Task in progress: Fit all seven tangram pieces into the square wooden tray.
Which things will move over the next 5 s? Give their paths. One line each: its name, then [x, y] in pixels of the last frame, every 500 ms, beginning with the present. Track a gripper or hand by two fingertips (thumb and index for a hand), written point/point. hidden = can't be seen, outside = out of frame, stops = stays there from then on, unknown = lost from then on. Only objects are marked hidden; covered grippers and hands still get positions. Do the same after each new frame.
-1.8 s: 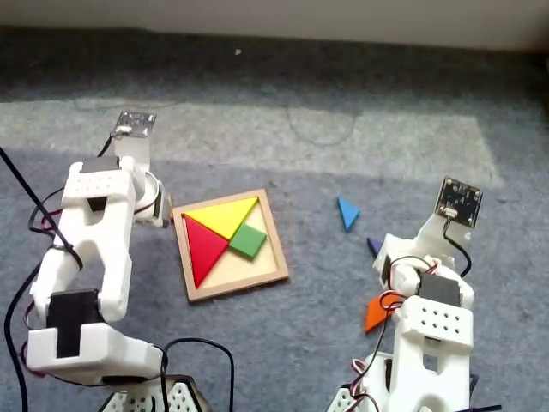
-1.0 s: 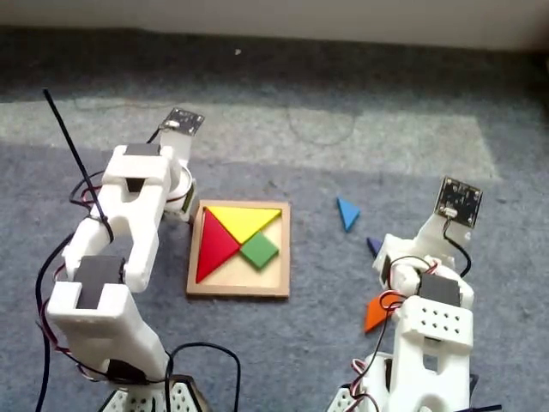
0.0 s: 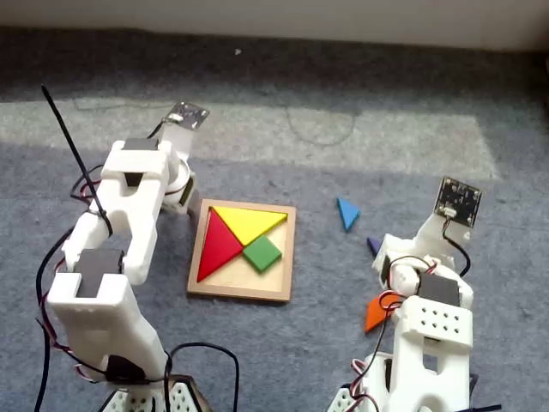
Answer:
left gripper: [193, 215]/[172, 205] [181, 213]/[159, 207] [179, 211]/[158, 207] [179, 207]/[159, 204] [172, 205]/[159, 203] [199, 208]/[186, 204] [226, 211]/[213, 206] [275, 233]/[263, 225] [280, 240]/[268, 231] [284, 245]/[264, 229] [277, 240]/[256, 223]

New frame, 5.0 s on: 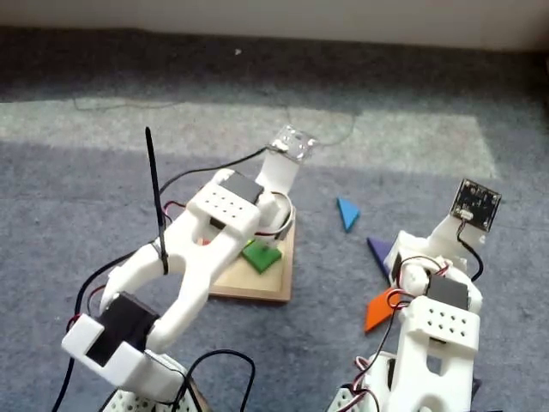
left gripper: [277, 240]/[256, 223] [258, 232]/[240, 219] [257, 245]/[244, 232] [272, 248]/[258, 236] [259, 239]/[245, 229] [246, 230]/[232, 221] [221, 205]/[206, 201] [199, 191]/[182, 189] stops
right gripper: [401, 257]/[416, 264] [401, 257]/[415, 264] [401, 257]/[415, 264] [399, 259]/[413, 266] [405, 253]/[420, 259] [411, 248]/[426, 252] [390, 226]/[408, 228] [354, 214]/[375, 212] [338, 218]/[361, 215] [335, 218]/[358, 214] [335, 216]/[356, 212]

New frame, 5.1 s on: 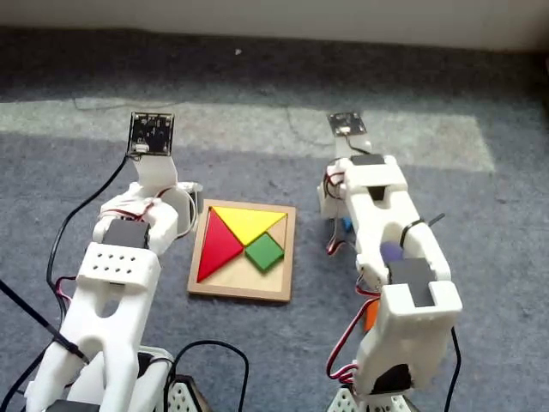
small blue triangle: [347, 213] [342, 212] [315, 225] [280, 284] [276, 373] [274, 409] stops
left gripper: [200, 189]/[183, 188] [196, 188]/[178, 187] [174, 184]/[156, 186] [145, 179]/[129, 186] [132, 178]/[117, 186] [152, 183]/[134, 188] [194, 192]/[169, 191] [182, 198]/[162, 195] [148, 225]/[131, 223] [158, 253]/[142, 252] [160, 262]/[145, 258]
right gripper: [335, 215]/[356, 211] [335, 211]/[350, 209] [308, 224]/[323, 219] [277, 250]/[290, 243] [283, 250]/[294, 243] [314, 252]/[324, 246] [361, 255]/[373, 252] [359, 254]/[371, 252] [373, 245]/[385, 245] stops

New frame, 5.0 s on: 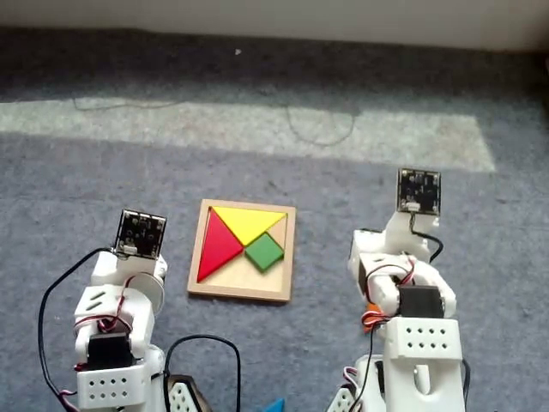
small blue triangle: [274, 409] [274, 409] [274, 409] [274, 409] hidden [297, 290] stops
left gripper: [160, 262]/[145, 258] [167, 284]/[153, 279] [170, 300]/[155, 294] [170, 300]/[155, 294] [170, 300]/[155, 294] [170, 300]/[155, 294] [170, 300]/[155, 294] [170, 300]/[155, 294] [170, 300]/[155, 294] [170, 298]/[155, 293] [168, 290]/[153, 285]
right gripper: [374, 243]/[386, 244] [384, 241]/[396, 245] [393, 238]/[405, 242] [406, 239]/[417, 245] [405, 237]/[416, 244] [400, 237]/[413, 244] [396, 237]/[410, 244] [370, 247]/[386, 250] [320, 267]/[342, 261] [304, 280]/[334, 274] [286, 291]/[322, 289]
human hand: outside outside outside [264, 410]/[266, 397] [263, 399]/[255, 378] [296, 350]/[305, 285] outside outside outside outside outside

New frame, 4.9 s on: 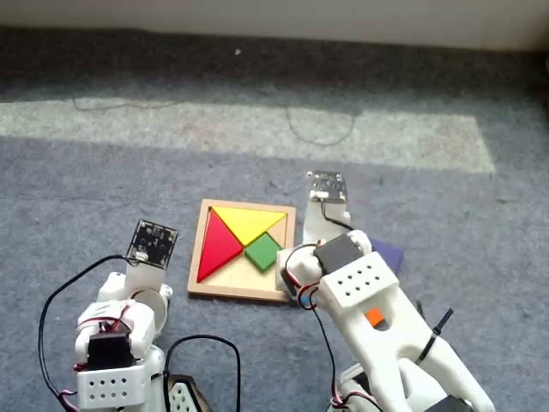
small blue triangle: [301, 291] [301, 291] hidden hidden [305, 303] stops
right gripper: [287, 293]/[323, 288] [282, 286]/[317, 294] [287, 288]/[316, 298] [302, 284]/[329, 290] [310, 280]/[336, 283] [292, 286]/[325, 291] [285, 291]/[321, 298] [289, 295]/[323, 302] [290, 300]/[321, 307] stops

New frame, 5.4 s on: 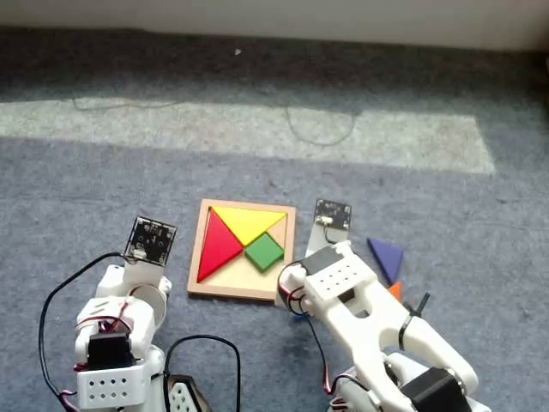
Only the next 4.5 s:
small blue triangle: [306, 306] [306, 306] [306, 306] hidden hidden [280, 264] hidden hidden hidden hidden
left gripper: [167, 285]/[153, 280] [167, 285]/[153, 280] [167, 285]/[153, 280] [167, 285]/[153, 280] [167, 285]/[153, 280] [167, 285]/[153, 280] [143, 279]/[128, 276] [133, 276]/[118, 275] stops
right gripper: [292, 305]/[318, 307] [293, 305]/[318, 307] [293, 306]/[318, 308] [302, 305]/[321, 306] [309, 292]/[325, 290] [278, 273]/[293, 264] [256, 272]/[270, 261] [246, 274]/[256, 261] [242, 277]/[253, 257] [241, 282]/[253, 262]

